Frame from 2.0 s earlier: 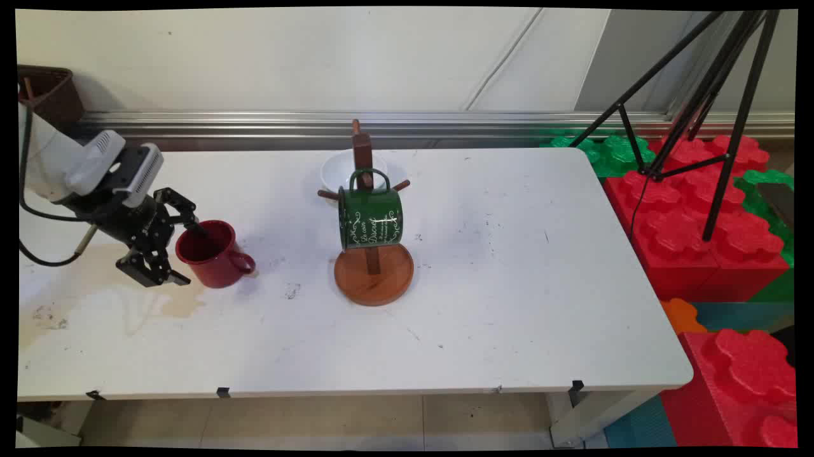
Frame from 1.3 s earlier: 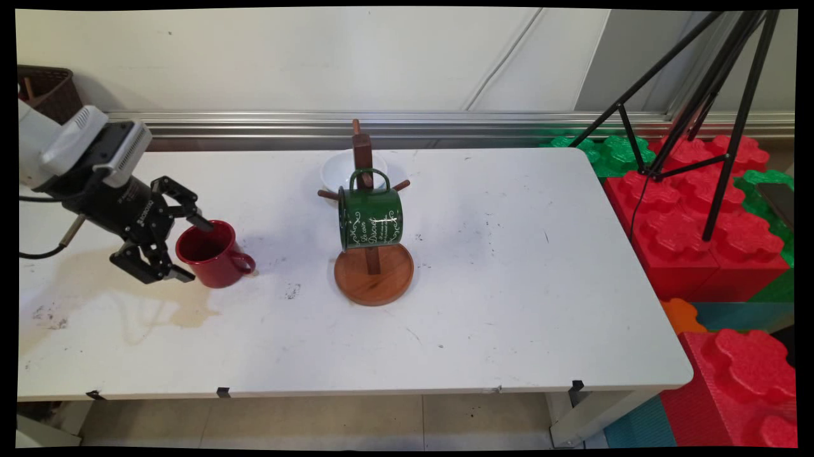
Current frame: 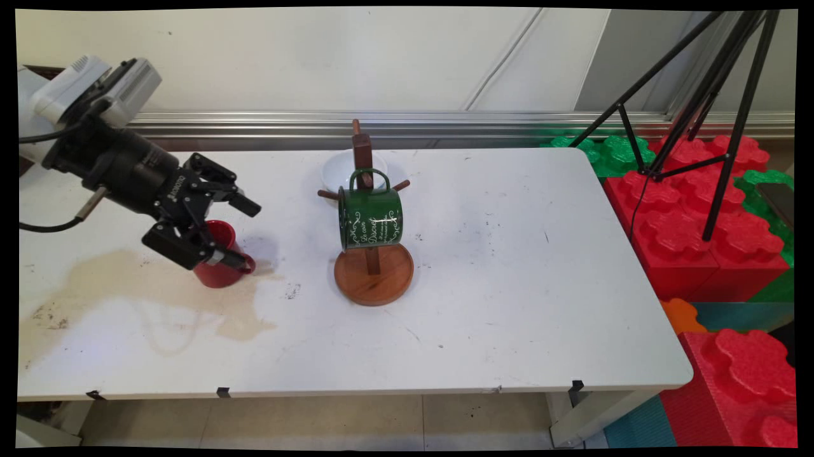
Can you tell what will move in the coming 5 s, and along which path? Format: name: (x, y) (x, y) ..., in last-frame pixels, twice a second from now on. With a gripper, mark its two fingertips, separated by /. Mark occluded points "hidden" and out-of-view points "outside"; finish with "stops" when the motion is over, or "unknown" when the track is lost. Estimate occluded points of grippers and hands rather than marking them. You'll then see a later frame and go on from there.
robot gripper: (258, 211)/(243, 264) (287, 205)/(275, 256) (309, 209)/(300, 259) (326, 212)/(318, 261) (344, 216)/(336, 263) (359, 218)/(352, 266) (364, 217)/(358, 263) (367, 216)/(364, 258) (371, 218)/(369, 250) (374, 231)/(373, 237) (373, 232)/(372, 238)

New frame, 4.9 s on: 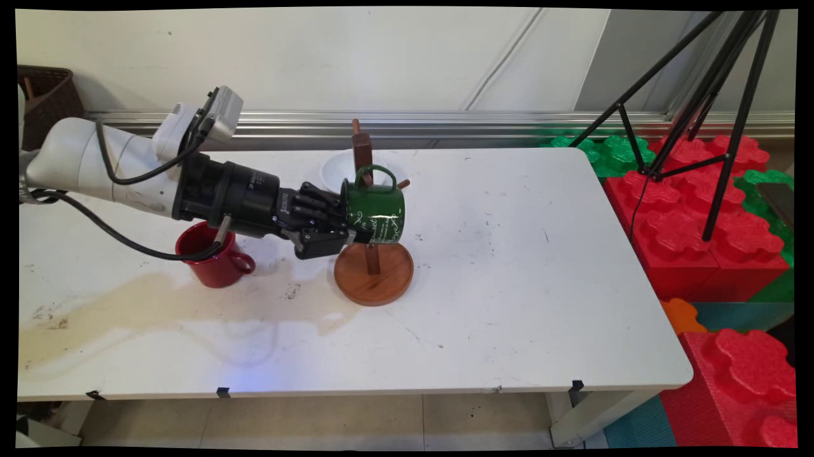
green mug with white lettering: (374, 211) (376, 214) (373, 225) (356, 237) (326, 252) (294, 266) (263, 273) (232, 278) (216, 284) (205, 290) (202, 298)
robot gripper: (373, 231)/(371, 237) (374, 236)/(373, 242) (369, 247)/(366, 253) (348, 261)/(344, 268) (315, 274)/(311, 280) (280, 288)/(277, 294) (249, 294)/(245, 300) (218, 298)/(214, 304) (203, 302)/(198, 308) (194, 306)/(189, 313) (190, 315)/(185, 322)

